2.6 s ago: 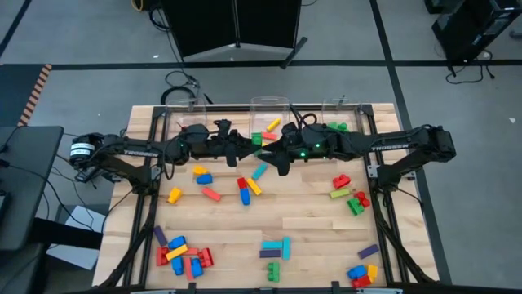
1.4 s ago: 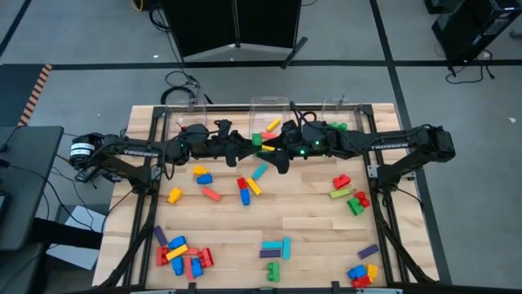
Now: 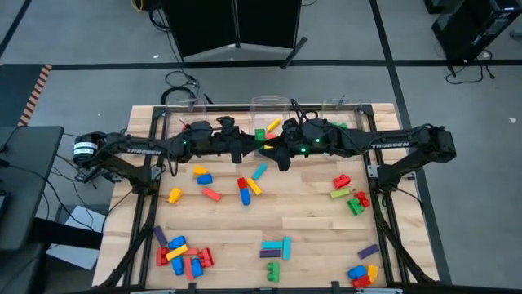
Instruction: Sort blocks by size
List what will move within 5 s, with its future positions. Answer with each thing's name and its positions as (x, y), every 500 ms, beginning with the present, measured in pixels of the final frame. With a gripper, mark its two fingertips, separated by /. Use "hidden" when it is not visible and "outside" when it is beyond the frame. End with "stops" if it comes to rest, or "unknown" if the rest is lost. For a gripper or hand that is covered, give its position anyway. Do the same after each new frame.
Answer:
green toy block: (260, 136) (260, 136) (260, 136) (259, 136) (258, 136) (258, 149) (260, 182) (261, 214) (263, 250) (257, 248) (257, 248)
robot's left gripper: (264, 140)/(265, 144) (265, 139)/(265, 143) (265, 140)/(265, 145) (265, 140)/(265, 145) (265, 140)/(265, 145) (265, 140)/(265, 145) (265, 140)/(265, 146) (265, 140)/(265, 146) (264, 143)/(265, 148) (259, 154)/(259, 154) (231, 159)/(231, 159)
robot's right gripper: (258, 153)/(263, 145) (259, 153)/(261, 147) (259, 154)/(260, 149) (257, 155)/(260, 146) (257, 156)/(260, 147) (257, 157)/(260, 147) (258, 156)/(261, 147) (260, 157)/(262, 151) (271, 164)/(272, 163) (283, 178)/(284, 177) (290, 184)/(291, 183)

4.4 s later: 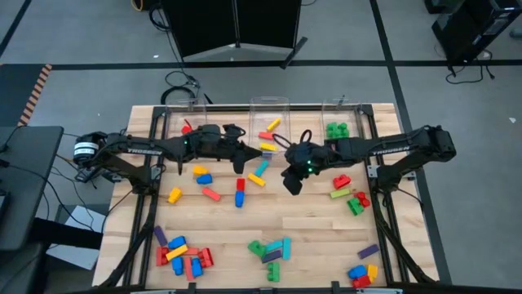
green toy block: (257, 248) (257, 248) (257, 248) (257, 248) (257, 248) (257, 248) hidden hidden hidden hidden (293, 145)
robot's left gripper: (262, 153)/(262, 153) (237, 157)/(237, 157) (226, 177)/(226, 177) (225, 204)/(225, 204) (205, 216)/(205, 217) (193, 226)/(193, 227) (195, 234)/(195, 235) (196, 239)/(196, 239) (199, 244)/(199, 244) (201, 245)/(201, 246) (214, 228)/(214, 228)
robot's right gripper: (282, 176)/(282, 175) (290, 184)/(290, 183) (290, 183)/(290, 183) (292, 192)/(292, 191) (285, 203)/(285, 202) (264, 228)/(264, 227) (255, 245)/(259, 237) (255, 260)/(261, 242) (255, 247)/(259, 238) (258, 218)/(261, 207) (296, 153)/(302, 145)

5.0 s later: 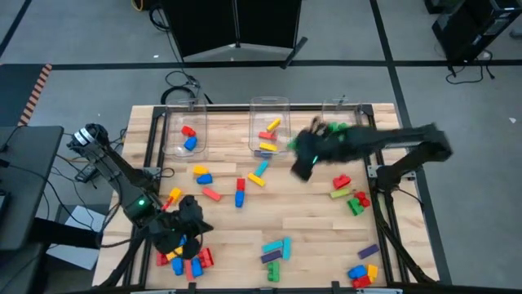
green toy block: (293, 145) (329, 112) hidden hidden (328, 119) stops
robot's left gripper: (214, 228)/(214, 228) (225, 207)/(225, 207) (226, 205)/(226, 205) (227, 205)/(227, 205) (227, 205)/(227, 205) (228, 206)/(228, 206) (225, 207)/(228, 215) (219, 213)/(221, 221) (219, 214)/(221, 222) (222, 203)/(228, 216) (223, 203)/(228, 217)
robot's right gripper: (296, 153)/(302, 145) (327, 122)/(335, 119) (330, 120)/(337, 118) (325, 122)/(336, 120) (329, 116)/(345, 113) (328, 128)/(341, 126) (312, 176)/(324, 172) (307, 210)/(320, 207) stops

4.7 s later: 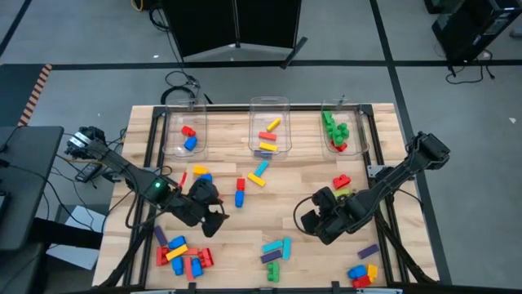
teal bar block: (273, 246) (273, 246) (273, 246) (273, 246) (273, 246) hidden hidden hidden hidden hidden (270, 127)
robot's left gripper: (223, 203)/(229, 216) (224, 203)/(227, 217) (233, 202)/(234, 218) (264, 211)/(266, 227) (277, 234)/(278, 249) (273, 236)/(275, 249) (273, 239)/(274, 244) (278, 233)/(280, 238) (279, 192)/(279, 198) (279, 137)/(280, 143) (274, 124)/(276, 128)
robot's right gripper: (309, 216)/(320, 209) (308, 214)/(318, 207) (308, 214)/(318, 207) (308, 214)/(318, 207) (309, 218)/(319, 209) (312, 222)/(320, 211) (315, 227)/(322, 215) (319, 233)/(326, 220) (323, 234)/(331, 224) (318, 217)/(328, 209) (312, 192)/(324, 188)

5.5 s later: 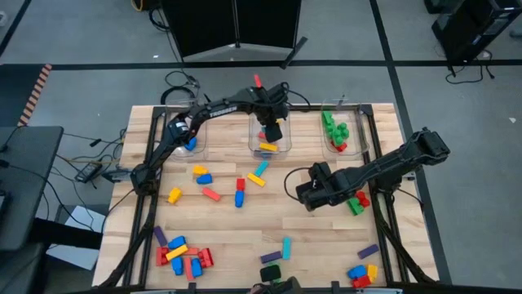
blue toy block: (356, 272) (356, 272) (356, 272) (356, 272) (356, 272) (356, 272) (356, 272) hidden hidden hidden (348, 255)
robot's left gripper: (275, 125)/(276, 130) (275, 124)/(277, 130) (277, 110)/(280, 119) (277, 121)/(281, 130) (282, 142)/(285, 152) (263, 165)/(267, 175) (239, 188)/(244, 197) (239, 195)/(243, 205) (240, 195)/(245, 204) stops
robot's right gripper: (308, 187)/(321, 183) (306, 186)/(318, 182) (306, 186)/(318, 182) (324, 189)/(335, 182) (344, 194)/(354, 188) (346, 210)/(355, 203) (354, 244)/(356, 230) (367, 277)/(364, 262) (369, 282)/(365, 267) (360, 273)/(358, 260) (357, 257)/(356, 245)

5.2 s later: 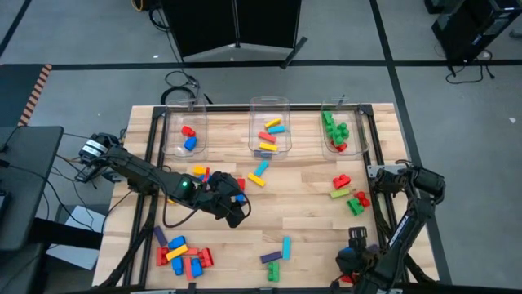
blue toy block: (348, 255) (347, 255) hidden hidden hidden hidden hidden (210, 145) (209, 147) (208, 150) (207, 153)
robot's left gripper: (242, 193)/(247, 202) (242, 193)/(247, 202) (248, 194)/(253, 203) (249, 193)/(254, 203) (235, 175)/(241, 185) (214, 166)/(217, 177) (195, 146)/(199, 157) (199, 144)/(202, 153) (206, 147)/(208, 157) (211, 149)/(213, 159) (213, 152)/(214, 162)
robot's right gripper: (354, 257)/(352, 245) (350, 260)/(348, 247) (350, 257)/(349, 248) (343, 243)/(343, 236) (338, 212)/(340, 205) (286, 188)/(289, 181) (235, 152)/(238, 146) (203, 144)/(204, 137) (201, 149)/(201, 142) (202, 155)/(202, 147) (202, 156)/(201, 149)

